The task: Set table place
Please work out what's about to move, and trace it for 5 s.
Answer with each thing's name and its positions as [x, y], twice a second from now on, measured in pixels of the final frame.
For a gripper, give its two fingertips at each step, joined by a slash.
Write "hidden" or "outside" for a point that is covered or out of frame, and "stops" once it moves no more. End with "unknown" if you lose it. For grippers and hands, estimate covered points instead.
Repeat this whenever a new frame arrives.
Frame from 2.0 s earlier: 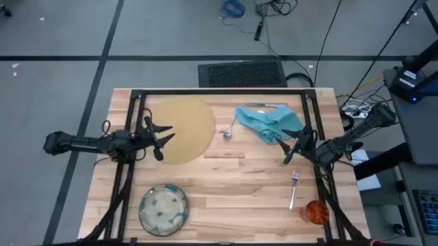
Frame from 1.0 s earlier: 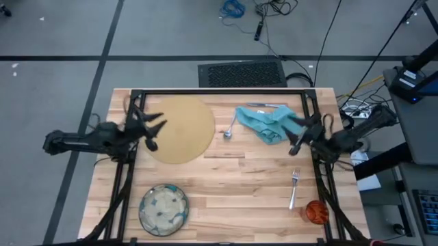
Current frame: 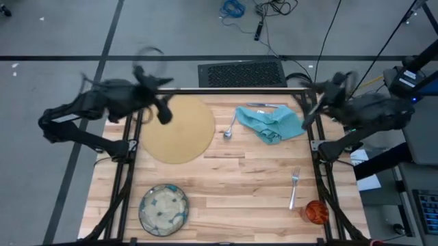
round tan placemat: [178, 129] [178, 129] [178, 129] [178, 129] [178, 129] [178, 129] [178, 129] [177, 128] [188, 138] [199, 148] [210, 159]
robot's left gripper: [176, 81]/[181, 89] [179, 106]/[184, 114] [176, 134]/[179, 140] [178, 144]/[180, 151] [179, 162]/[181, 169] [179, 159]/[181, 166] [180, 157]/[182, 162] [181, 158]/[181, 158] [194, 160]/[194, 160] [212, 177]/[212, 177] [227, 190]/[227, 190]
robot's right gripper: [289, 96]/[296, 86] [274, 125]/[279, 115] [261, 152]/[263, 141] [256, 167]/[256, 156] [252, 174]/[252, 162] stops

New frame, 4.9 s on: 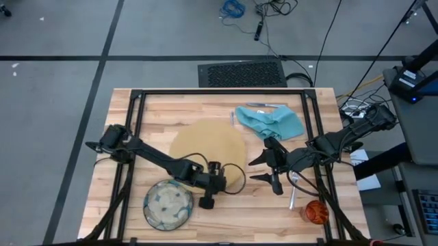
round tan placemat: [207, 156] [220, 172] [232, 188] [236, 191] [235, 191] [233, 191] [233, 191] [233, 191] [232, 190] stops
robot's left gripper: [224, 188]/[224, 188] [237, 203]/[237, 203] [234, 222]/[234, 222] [234, 219]/[233, 221] [233, 216]/[228, 225] [220, 161]/[219, 172] [168, 111]/[174, 122] [168, 113]/[174, 124] stops
robot's right gripper: [250, 176]/[249, 165] [250, 176]/[249, 164] [250, 175]/[249, 164] [250, 175]/[249, 164] [251, 175]/[250, 164] [249, 173]/[250, 163] [219, 184]/[220, 177] [192, 189]/[194, 183] [181, 192]/[183, 186] [183, 190]/[184, 189] [181, 191]/[181, 191]

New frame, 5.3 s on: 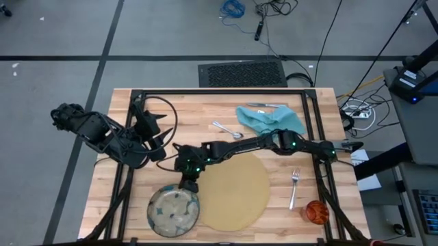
blue patterned plate: [173, 210] [199, 208] [213, 199] [222, 193] [226, 189] stops
robot's left gripper: [167, 116]/[172, 127] [165, 116]/[170, 127] [164, 120]/[168, 131] [164, 124]/[169, 135] [164, 125]/[169, 135] [164, 126]/[168, 137] [165, 125]/[170, 136] [177, 125]/[181, 134] [197, 116]/[200, 125] [207, 117]/[209, 125] [209, 121]/[210, 129]
robot's right gripper: [179, 187]/[179, 187] [201, 185]/[201, 185] [210, 172]/[210, 172] [224, 171]/[224, 171] [225, 167]/[226, 166] [227, 166]/[227, 164] [234, 141]/[234, 139] [260, 131]/[261, 128] [268, 138]/[269, 135] [264, 139]/[265, 136] [264, 135]/[265, 133]

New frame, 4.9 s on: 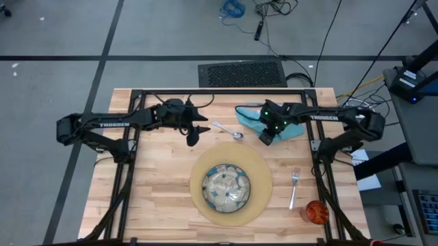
robot's right gripper: [264, 136]/[266, 133] [263, 137]/[264, 136] [262, 140]/[264, 137] [262, 136]/[266, 130] [263, 136]/[266, 130] [253, 136]/[256, 130] [251, 139]/[254, 133] [254, 141]/[257, 135] [251, 135]/[254, 129] [257, 137]/[260, 130] [256, 137]/[258, 132]

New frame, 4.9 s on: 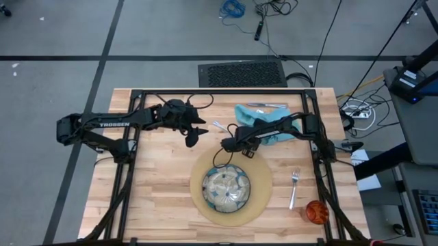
turquoise cloth napkin: [268, 124] [268, 124] [268, 124] [268, 124] [267, 124] [264, 123] [257, 123] [257, 128] stops
robot's left gripper: [206, 123]/[208, 131] [206, 123]/[208, 131] [205, 125]/[206, 133] [205, 127]/[207, 135] [205, 126]/[207, 134] [207, 114]/[210, 122] [220, 118]/[222, 125] [226, 127]/[227, 135] [226, 133]/[228, 140] stops
robot's right gripper: [258, 138]/[260, 133] [251, 135]/[253, 131] [253, 134]/[255, 130] [261, 135]/[263, 131] [261, 132]/[261, 132] [261, 121]/[261, 121] [258, 117]/[258, 117] [257, 111]/[257, 111] [254, 108]/[254, 108] stops

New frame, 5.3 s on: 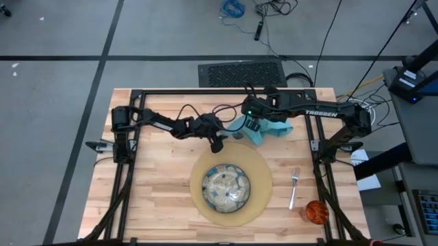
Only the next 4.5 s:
turquoise cloth napkin: [257, 128] [258, 127] [259, 127] [256, 126] [248, 125] [239, 123] [235, 123] stops
robot's left gripper: [226, 129]/[228, 136] [225, 130]/[226, 133] [226, 131]/[226, 131] [222, 122]/[222, 122] [205, 108]/[205, 108] [199, 106]/[199, 106] [190, 103]/[190, 103] stops
robot's right gripper: [256, 106]/[256, 106] [257, 104]/[257, 104] [259, 105]/[259, 105] [263, 106]/[263, 106] [262, 125]/[262, 125] [255, 138]/[255, 138] [252, 141]/[253, 137] [251, 147]/[253, 142] [248, 151]/[252, 143] [251, 153]/[255, 145]

